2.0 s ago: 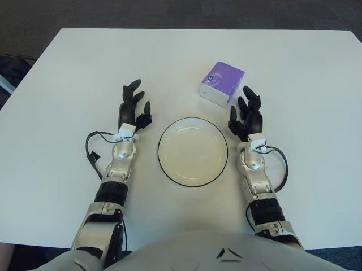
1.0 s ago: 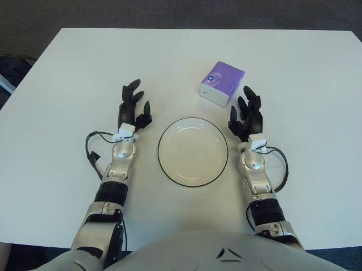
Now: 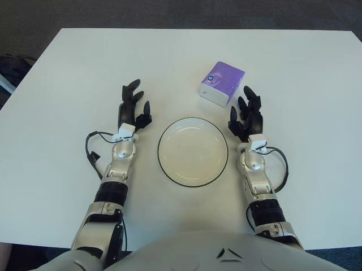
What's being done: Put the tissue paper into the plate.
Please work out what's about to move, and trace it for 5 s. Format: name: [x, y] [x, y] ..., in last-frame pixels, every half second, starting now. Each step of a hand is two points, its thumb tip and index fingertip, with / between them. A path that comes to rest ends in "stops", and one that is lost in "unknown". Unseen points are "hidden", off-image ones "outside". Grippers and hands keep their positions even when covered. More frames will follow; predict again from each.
right robot hand: [232, 106]/[245, 86] [233, 108]/[245, 88] [239, 104]/[256, 82] [249, 95]/[273, 71] [255, 82]/[284, 54] [261, 59]/[294, 27] [258, 44]/[284, 6] [251, 48]/[263, 5] [246, 62]/[245, 21] [242, 73]/[232, 37] [240, 82]/[225, 48]

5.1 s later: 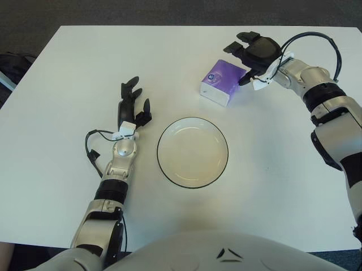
purple tissue pack: [222, 84] [219, 82] [215, 82] [213, 82] [213, 82] [214, 82] [215, 82] [217, 82] [219, 81] stops
right robot hand: [239, 84]/[224, 50] [233, 88]/[216, 57] [225, 93]/[206, 63] [220, 98]/[197, 68] [220, 100]/[195, 71] [221, 101]/[195, 72] [221, 102]/[197, 71] [220, 102]/[199, 69] [218, 101]/[201, 68] [216, 99]/[203, 68] [215, 99]/[204, 70]

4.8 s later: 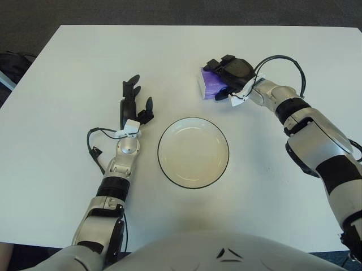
purple tissue pack: [221, 81] [221, 83] [222, 84] [223, 85] [221, 84] [221, 81] [224, 68] [223, 64] [218, 67] [210, 86] [202, 106]
right robot hand: [215, 99]/[204, 69] [215, 100]/[205, 71] [215, 101]/[207, 73] [215, 102]/[208, 75] [214, 102]/[207, 73] [213, 99]/[208, 69] [217, 88]/[214, 55] [216, 86]/[215, 51] [213, 89]/[211, 52] [210, 108]/[202, 70] [207, 126]/[193, 88]

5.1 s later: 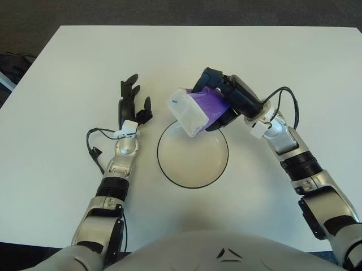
purple tissue pack: [201, 110] [197, 118] [195, 124] [193, 128] [191, 133] [191, 137] [191, 140] [190, 142] [190, 147] stops
left robot hand: [148, 97]/[137, 75] [148, 97]/[137, 75] [148, 97]/[137, 75] [148, 97]/[137, 75] [148, 96]/[137, 75] [148, 96]/[137, 75] [148, 96]/[136, 75] [147, 95]/[136, 74] [146, 93]/[132, 67] [146, 92]/[131, 65] [149, 92]/[135, 66]
right robot hand: [206, 130]/[192, 92] [205, 138]/[188, 102] [204, 144]/[185, 109] [204, 148]/[183, 113] [203, 152]/[181, 118] [203, 155]/[180, 123] [202, 158]/[179, 126] [200, 158]/[175, 124] [200, 154]/[167, 112] [200, 154]/[167, 107] [200, 149]/[169, 101]

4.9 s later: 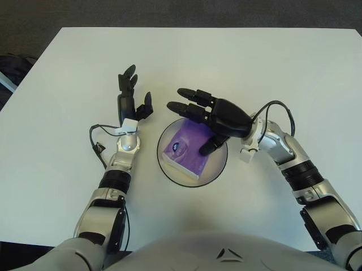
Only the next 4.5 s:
right robot hand: [200, 152]/[167, 105] [201, 136]/[174, 87] [210, 102]/[197, 44] [219, 75]/[227, 10] [228, 63]/[250, 1] [238, 66]/[260, 21] [236, 80]/[255, 46] [234, 97]/[252, 68] [233, 105]/[250, 81] [233, 109]/[249, 86]

